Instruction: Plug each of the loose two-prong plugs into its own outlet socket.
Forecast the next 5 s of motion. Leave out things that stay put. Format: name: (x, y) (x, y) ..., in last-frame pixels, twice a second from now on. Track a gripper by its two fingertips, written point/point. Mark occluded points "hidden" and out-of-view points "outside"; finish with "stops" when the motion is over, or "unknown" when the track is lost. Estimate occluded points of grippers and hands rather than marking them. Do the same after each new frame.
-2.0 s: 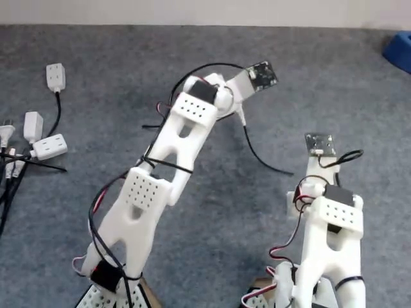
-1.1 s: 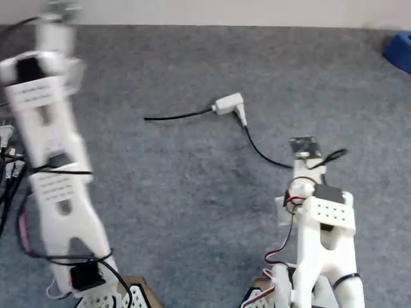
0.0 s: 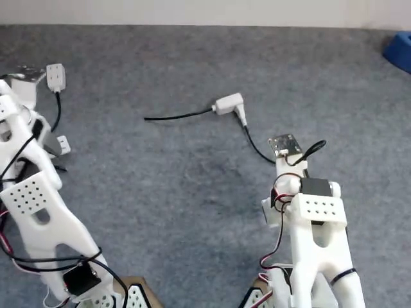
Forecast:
white outlet socket with black cord: (53, 148) (55, 146) (55, 146) (56, 146) (60, 145) (80, 141) (136, 149) (186, 186) (207, 199) stops
left gripper: (39, 137)/(53, 157) (46, 137)/(56, 156) (49, 137)/(56, 155) (49, 137)/(56, 155) (53, 136)/(60, 154) (72, 132)/(80, 150) (130, 140)/(137, 158) (182, 176)/(185, 195) (204, 189)/(205, 210) (160, 161)/(168, 180) (116, 132)/(130, 149)
right gripper: (280, 212)/(293, 210) (280, 212)/(293, 210) (280, 212)/(293, 210) (280, 212)/(293, 210) (279, 212)/(292, 210) (277, 213)/(290, 210) (286, 212)/(299, 210) (287, 212)/(300, 211) (306, 212)/(319, 216) stops

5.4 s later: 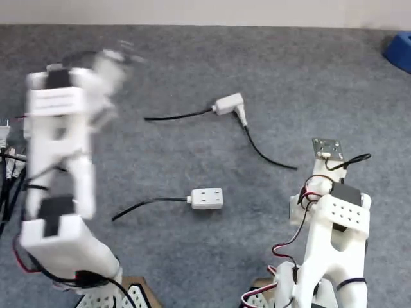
white two-prong plug with black cord: (4, 133) hidden hidden hidden hidden hidden hidden hidden (265, 212) hidden hidden
left gripper: (80, 109)/(100, 125) (47, 119)/(64, 130) (13, 128)/(27, 135) (0, 113)/(12, 117) (42, 82)/(53, 86) (161, 120)/(168, 128) (231, 144)/(236, 156) (228, 147)/(233, 165) (173, 120)/(186, 136) (63, 109)/(84, 120) (23, 121)/(43, 133)
right gripper: (304, 212)/(317, 215) (300, 211)/(313, 214) (296, 211)/(309, 212) (294, 210)/(307, 212) (293, 210)/(306, 212) (318, 214)/(330, 218) (335, 217)/(348, 223) (343, 220)/(354, 227) (317, 217)/(330, 218) (262, 218)/(274, 202) (258, 222)/(266, 202)

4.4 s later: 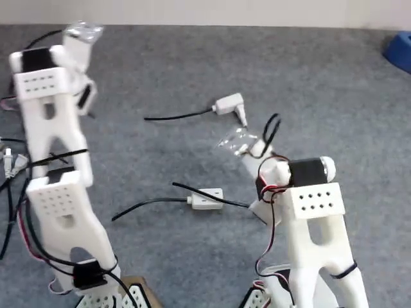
left gripper: (72, 106)/(93, 117) (27, 119)/(48, 131) (8, 129)/(27, 140) (0, 134)/(16, 145) (0, 137)/(8, 147) (0, 140)/(2, 150) (0, 141)/(0, 151) (0, 142)/(0, 152) (8, 140)/(12, 151) (29, 132)/(42, 144) (76, 121)/(96, 133)
right gripper: (263, 217)/(276, 202) (258, 223)/(266, 202) (257, 220)/(264, 202) (257, 219)/(263, 202) (256, 217)/(262, 204) (255, 217)/(259, 207) (254, 217)/(258, 210) (253, 219)/(256, 212) (253, 211)/(257, 206) (258, 186)/(264, 183) (259, 162)/(266, 162)

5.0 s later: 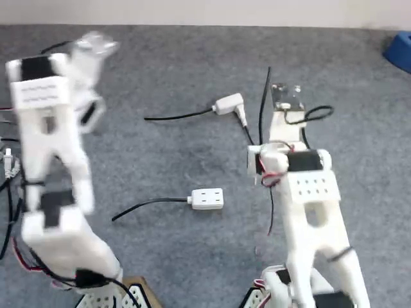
white two-prong plug with black cord: hidden hidden (239, 155) (215, 153) (190, 151) (189, 154) (189, 157) (202, 143) (202, 143) (192, 143) (186, 143)
left gripper: (76, 121)/(96, 133) (117, 133)/(139, 150) (150, 142)/(174, 162) (150, 135)/(176, 153) (150, 128)/(179, 144) (152, 130)/(179, 146) (153, 132)/(179, 148) (164, 143)/(189, 162) (173, 136)/(200, 156) (165, 132)/(196, 155) (160, 133)/(194, 158)
right gripper: (259, 162)/(266, 162) (253, 146)/(260, 148) (244, 133)/(250, 137) (222, 133)/(228, 137) (201, 133)/(207, 137) (200, 135)/(205, 140) (198, 138)/(204, 142) (214, 126)/(219, 131) (214, 126)/(219, 131) (204, 126)/(209, 130) (197, 127)/(203, 131)

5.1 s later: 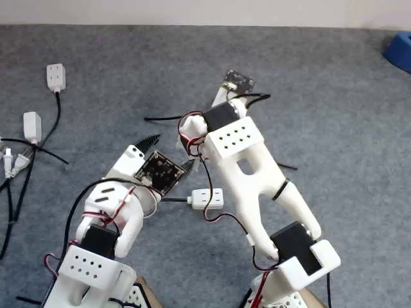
white two-prong plug with black cord: (186, 144) (194, 152) (194, 176) (204, 186) (217, 194) (223, 211) (226, 218) (226, 218) (226, 218) (226, 218) hidden
left gripper: (161, 134)/(195, 159) (158, 132)/(192, 155) (144, 132)/(178, 153) (129, 131)/(165, 151) (124, 134)/(160, 153) (123, 139)/(157, 158) (105, 137)/(144, 151) (57, 155)/(100, 162) (13, 180)/(57, 189) (12, 187)/(53, 198) (0, 198)/(40, 207)
right gripper: (197, 127)/(203, 131) (202, 132)/(208, 135) (202, 151)/(208, 155) (215, 160)/(221, 162) (226, 167)/(234, 170) (229, 184)/(239, 186) (232, 197)/(247, 193) (246, 203)/(250, 189) (250, 205)/(243, 187) (252, 204)/(239, 190) (248, 217)/(234, 203)

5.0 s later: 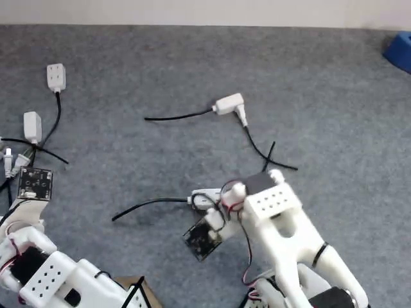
white outlet socket with black cord: (207, 199) (205, 195) (205, 193) (205, 193) (205, 193) (199, 178) (189, 155) stops
white two-prong plug with black cord: hidden (227, 220) (230, 223) (233, 227) (232, 228) (224, 190) (214, 131) (232, 140) (251, 154) (271, 168) (275, 171)
left gripper: (0, 198)/(40, 207) (0, 198)/(40, 207) (0, 199)/(39, 208) (0, 199)/(39, 208) (0, 198)/(39, 207) (13, 179)/(58, 187) (36, 149)/(88, 157) (76, 153)/(121, 168) (118, 143)/(149, 155) (160, 133)/(178, 142) (173, 142)/(186, 150)
right gripper: (248, 217)/(234, 203) (245, 217)/(234, 205) (244, 217)/(236, 209) (248, 223)/(242, 216) (248, 227)/(245, 220) (240, 194)/(240, 186) (227, 139)/(231, 132) (245, 145)/(249, 139) (265, 160)/(269, 153) (284, 174)/(289, 168) (288, 177)/(293, 171)

